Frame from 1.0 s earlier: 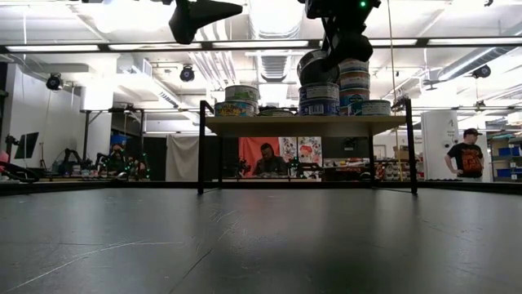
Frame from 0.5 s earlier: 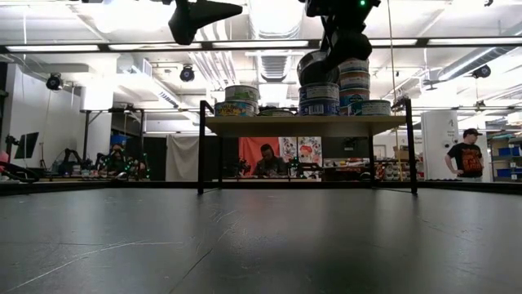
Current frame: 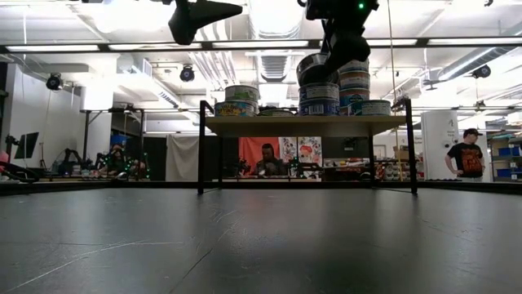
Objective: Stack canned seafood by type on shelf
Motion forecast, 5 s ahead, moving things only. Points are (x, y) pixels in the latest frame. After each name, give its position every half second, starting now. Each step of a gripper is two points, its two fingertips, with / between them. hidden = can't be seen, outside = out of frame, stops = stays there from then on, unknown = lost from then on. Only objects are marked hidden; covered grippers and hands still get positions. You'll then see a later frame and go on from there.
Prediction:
left gripper: (242, 10)/(232, 0) (242, 11)/(232, 0) (242, 11)/(232, 0) (242, 11)/(232, 0) (242, 11)/(232, 0) (241, 17)/(230, 0) (242, 33)/(230, 0) (263, 4)/(251, 0) (248, 0)/(230, 0) (206, 7)/(186, 0) (164, 14)/(143, 0)
right gripper: (323, 74)/(320, 58) (323, 75)/(320, 59) (325, 77)/(321, 61) (329, 78)/(324, 65) (329, 79)/(324, 66) (329, 65)/(328, 53) (325, 36)/(329, 29) (309, 20)/(308, 15) (332, 0)/(333, 0) (356, 13)/(358, 11) (381, 25)/(383, 22)

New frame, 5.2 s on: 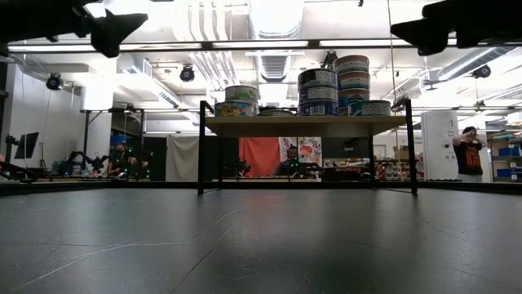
left gripper: (148, 16)/(126, 0) (142, 34)/(122, 13) (137, 51)/(118, 27) (138, 55)/(119, 31) (138, 54)/(119, 30) (140, 59)/(122, 36) (142, 64)/(124, 42) (144, 71)/(126, 50) (145, 78)/(128, 59) (147, 83)/(129, 65) (148, 88)/(130, 71)
right gripper: (391, 30)/(393, 26) (401, 40)/(403, 36) (411, 49)/(414, 46) (407, 59)/(409, 55) stops

